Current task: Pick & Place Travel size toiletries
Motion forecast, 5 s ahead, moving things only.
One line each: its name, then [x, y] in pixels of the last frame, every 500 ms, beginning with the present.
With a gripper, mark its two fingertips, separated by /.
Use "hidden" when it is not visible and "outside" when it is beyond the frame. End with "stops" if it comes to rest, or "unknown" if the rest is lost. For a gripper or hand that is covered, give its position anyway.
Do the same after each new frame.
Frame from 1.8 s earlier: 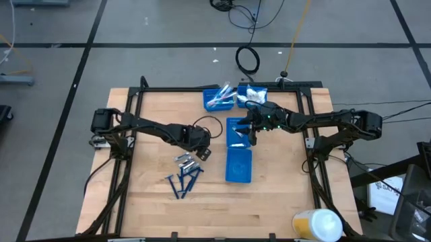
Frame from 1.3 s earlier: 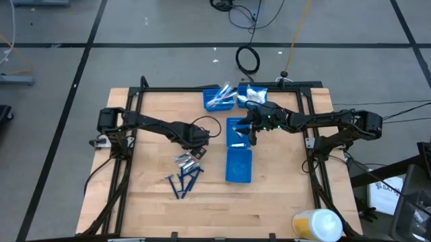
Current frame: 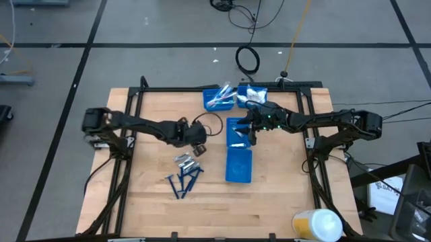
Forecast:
clear-wrapped white toiletry packet: hidden hidden [233, 132] [233, 131] [233, 129] [234, 132] [236, 137] [238, 141] stops
robot's left gripper: [197, 136]/[197, 137] [222, 129]/[222, 129] [230, 132]/[230, 133] [230, 132]/[230, 134] [229, 128]/[230, 132] [216, 114]/[221, 124] [215, 113]/[220, 123] [209, 124]/[213, 134] [184, 146]/[187, 155] [175, 154]/[178, 162] [178, 153]/[182, 161]
robot's right gripper: [235, 129]/[236, 123] [232, 128]/[232, 122] [229, 134]/[229, 124] [229, 132]/[229, 127] [229, 130]/[229, 129] [237, 128]/[237, 127] [240, 131]/[240, 127] [237, 130]/[238, 124] stops

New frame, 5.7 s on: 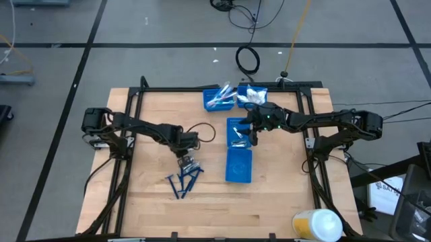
clear-wrapped white toiletry packet: hidden hidden [234, 132] [236, 132] [236, 129] [236, 128] [236, 129] [236, 130] [235, 133] [238, 141] [239, 140]
robot's left gripper: [184, 151]/[185, 153] [216, 134]/[217, 135] [230, 127]/[230, 129] [233, 131]/[233, 133] [233, 128]/[233, 129] [233, 128]/[233, 130] [233, 129]/[233, 131] [234, 129]/[233, 131] [232, 125]/[233, 133] [231, 117]/[233, 130] [231, 118]/[233, 130]
robot's right gripper: [237, 130]/[238, 123] [235, 128]/[236, 121] [234, 128]/[234, 120] [233, 131]/[234, 123] [234, 132]/[234, 125] [232, 132]/[232, 124] [232, 132]/[232, 125] [232, 130]/[232, 127] [232, 131]/[232, 129] [239, 139]/[239, 136] [240, 138]/[240, 134]

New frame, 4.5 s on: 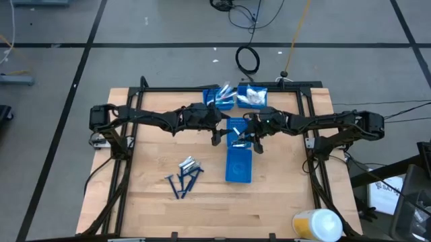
clear-wrapped white toiletry packet: [186, 162] [186, 162] [186, 162] [186, 162] [186, 162] [186, 162] [184, 156] [182, 151] [181, 151] hidden hidden
clear-wrapped white toiletry packet: [189, 165] [189, 165] [189, 165] [189, 165] [189, 165] [188, 164] [186, 159] [183, 155] stops
robot's left gripper: [231, 117]/[233, 130] [231, 118]/[233, 130] [231, 119]/[233, 131] [216, 133]/[218, 145] [191, 150]/[195, 161] [186, 151]/[191, 162] [182, 153]/[187, 163] [182, 142]/[188, 152] [178, 143]/[183, 153] [174, 148]/[177, 152] [177, 150]/[177, 151]

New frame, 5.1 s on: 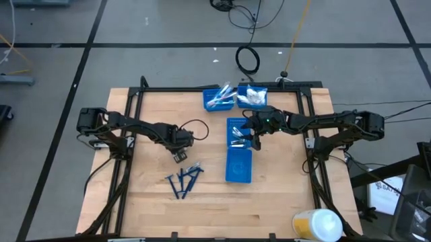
clear-wrapped white toiletry packet: hidden [207, 128] [223, 135] [226, 136] [226, 138] [232, 139] [232, 138] [232, 137] [232, 136] [236, 134] [238, 136]
robot's left gripper: [176, 146]/[177, 148] [205, 129]/[206, 131] [225, 136]/[226, 138] [227, 136]/[227, 138] [229, 138]/[229, 140] [233, 139]/[233, 141] [233, 139]/[234, 140] [233, 139]/[233, 141] [231, 133]/[233, 140] [215, 118]/[222, 130] [214, 119]/[221, 130]
robot's right gripper: [239, 136]/[240, 128] [235, 132]/[235, 124] [230, 140]/[229, 129] [229, 143]/[228, 133] [229, 143]/[228, 132] [229, 142]/[228, 132] [229, 143]/[228, 134] [229, 140]/[229, 137] [229, 139]/[229, 136] [236, 134]/[236, 132] [238, 133]/[238, 128]

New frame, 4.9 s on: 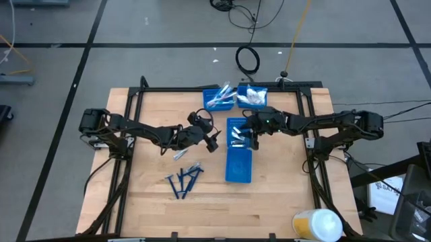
clear-wrapped white toiletry packet: [181, 154] [181, 154] hidden hidden hidden hidden [216, 134] [222, 135] [228, 136] stops
robot's left gripper: [214, 119]/[221, 130] [208, 132]/[213, 143] [176, 147]/[183, 157] [175, 151]/[181, 160] [179, 151]/[181, 153] [193, 143]/[194, 145] [215, 133]/[216, 135] [222, 134]/[222, 136] [230, 135]/[230, 137] stops
robot's right gripper: [238, 133]/[238, 129] [238, 132]/[239, 124] [237, 132]/[239, 123] [237, 132]/[239, 124] [237, 131]/[238, 122] [233, 126]/[234, 117] [230, 130]/[231, 120] [228, 138]/[228, 125] [228, 140]/[227, 128] [228, 137]/[228, 131] [228, 135]/[228, 133]

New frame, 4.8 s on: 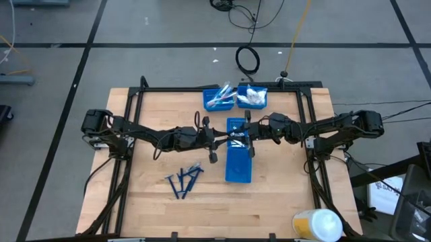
robot's left gripper: [230, 135]/[231, 138] [223, 123]/[228, 133] [208, 118]/[216, 127] [209, 120]/[216, 129] [206, 142]/[210, 152] [190, 156]/[194, 165] [191, 160]/[193, 165] [185, 159]/[187, 163] [177, 162]/[179, 165] [178, 161]/[179, 163] [191, 151]/[191, 152]
robot's right gripper: [228, 135]/[228, 134] [228, 129]/[229, 127] [238, 130]/[238, 128] [238, 130]/[239, 126] stops

